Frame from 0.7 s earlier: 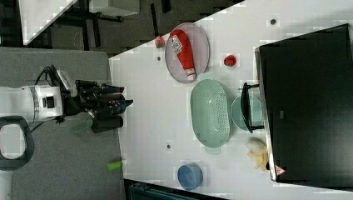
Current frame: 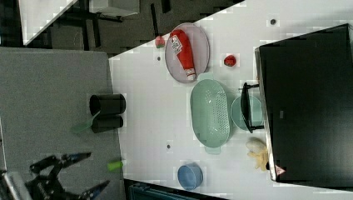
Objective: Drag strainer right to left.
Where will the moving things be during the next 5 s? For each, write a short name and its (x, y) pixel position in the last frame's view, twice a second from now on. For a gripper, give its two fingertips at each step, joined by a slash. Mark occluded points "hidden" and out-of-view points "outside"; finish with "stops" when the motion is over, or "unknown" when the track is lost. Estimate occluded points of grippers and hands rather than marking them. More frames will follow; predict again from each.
green oval strainer: (211, 113) (211, 113) (211, 113) (210, 113) (207, 114) (205, 114) (198, 115) (187, 118) (178, 121) (169, 124) (161, 125)
black robot gripper: (91, 154)/(109, 181) (133, 134)/(147, 160) (176, 114)/(185, 138) (200, 104)/(206, 126) (200, 105)/(206, 127) (201, 106)/(205, 128) (196, 108)/(199, 129) (184, 111)/(187, 131) (174, 113)/(177, 133) (165, 115)/(168, 134) (159, 117)/(161, 135)

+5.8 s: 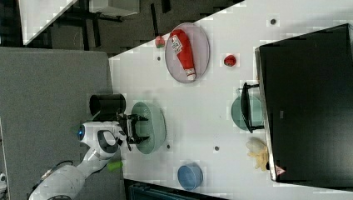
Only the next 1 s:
black robot gripper: (148, 119)/(150, 137) (128, 121)/(131, 140) (108, 122)/(113, 143)

